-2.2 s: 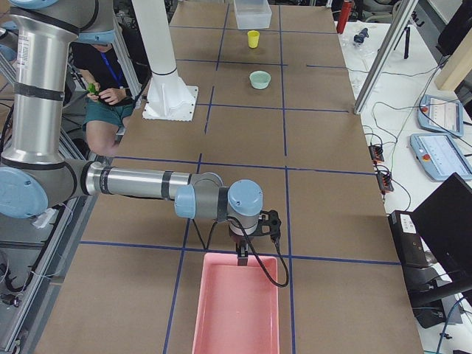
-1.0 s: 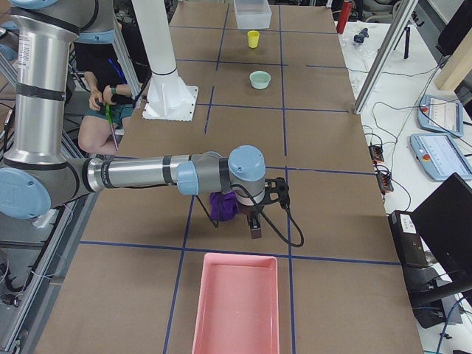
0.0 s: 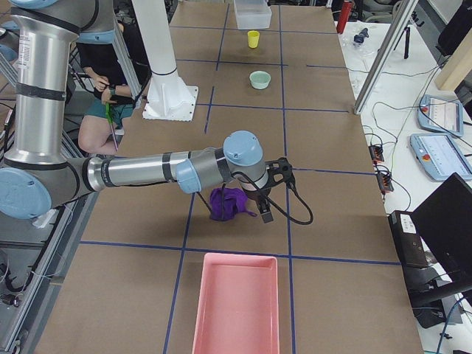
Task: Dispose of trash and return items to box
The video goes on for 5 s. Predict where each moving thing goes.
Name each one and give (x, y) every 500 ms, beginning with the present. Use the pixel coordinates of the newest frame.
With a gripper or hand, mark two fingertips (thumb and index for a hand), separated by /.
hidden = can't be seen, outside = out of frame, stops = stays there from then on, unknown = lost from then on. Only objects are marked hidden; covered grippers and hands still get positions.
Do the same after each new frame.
yellow cup: (253, 39) (253, 39) (253, 39) (253, 39) (253, 39) (250, 33) (254, 20) (258, 6) (256, 4) (251, 8) (249, 10)
robot's left gripper: (278, 4)/(269, 9) (268, 20)/(262, 25) (260, 29)/(257, 33) (256, 33)/(254, 36) (255, 37)/(255, 37) (253, 31)/(253, 32) (258, 13)/(258, 13) outside outside (254, 7)/(254, 7) (250, 12)/(249, 12)

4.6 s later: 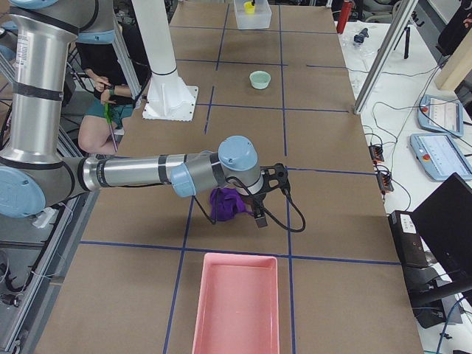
purple cloth: (229, 204) (229, 204) (229, 204) (229, 204) (229, 204) (229, 204) (229, 204) (230, 205) (236, 220) (243, 243) (248, 265)
robot's left gripper: (253, 9)/(253, 9) (250, 12)/(248, 13) (259, 6)/(250, 10) (273, 0)/(263, 5) outside/(268, 4) stops
robot's right gripper: (257, 198)/(264, 223) (258, 198)/(264, 222) (261, 191)/(270, 214) (260, 178)/(268, 199) (246, 175)/(251, 195) (237, 183)/(240, 200) (235, 193)/(237, 204) (238, 198)/(238, 199) (245, 202)/(246, 203) (256, 211)/(257, 213) (255, 258)/(257, 260)

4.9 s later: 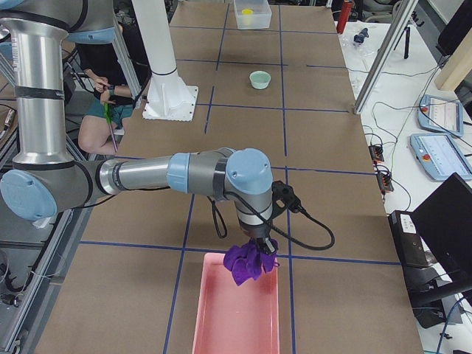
pale green bowl: (260, 80) (260, 80) (260, 80) (260, 80) (260, 80) (260, 80) (260, 79) (262, 65) (266, 37) (269, 8) (263, 2)
purple cloth: (249, 261) (246, 277) (242, 294) stops
robot's left gripper: outside/(269, 3) outside/(271, 2) (278, 4)/(271, 9) (271, 32)/(268, 36) (264, 57)/(265, 61) (261, 70)/(263, 74) (260, 75)/(260, 77) (259, 68)/(259, 68) (272, 32)/(272, 32) (275, 1)/(275, 2) outside
robot's right gripper: (259, 246)/(260, 248) (245, 281)/(247, 285) (254, 254)/(260, 278) (256, 246)/(265, 272) (256, 246)/(264, 272) (254, 246)/(263, 273) stops

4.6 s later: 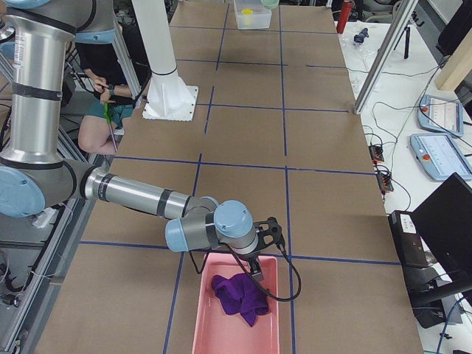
pale green bowl: (270, 1) (261, 2) (253, 2) (244, 3) (246, 8) stops
hand on the left: (108, 84)/(105, 89) (109, 84)/(106, 89) (111, 84)/(108, 89) (112, 83)/(109, 89) (114, 84)/(110, 89) (113, 85)/(109, 90) (113, 86)/(110, 92) (114, 89)/(112, 95) (115, 92)/(114, 98) stops
robot's left gripper: outside outside outside (249, 1)/(249, 2) outside/(251, 1) outside outside outside stops
robot's right gripper: (251, 248)/(260, 274) (251, 248)/(260, 274) (252, 248)/(261, 274) (252, 248)/(261, 274) (254, 246)/(263, 272) (258, 235)/(263, 262) (252, 233)/(256, 259) (247, 229)/(247, 255) (242, 219)/(243, 245) (236, 224)/(236, 250) (235, 233)/(233, 259)

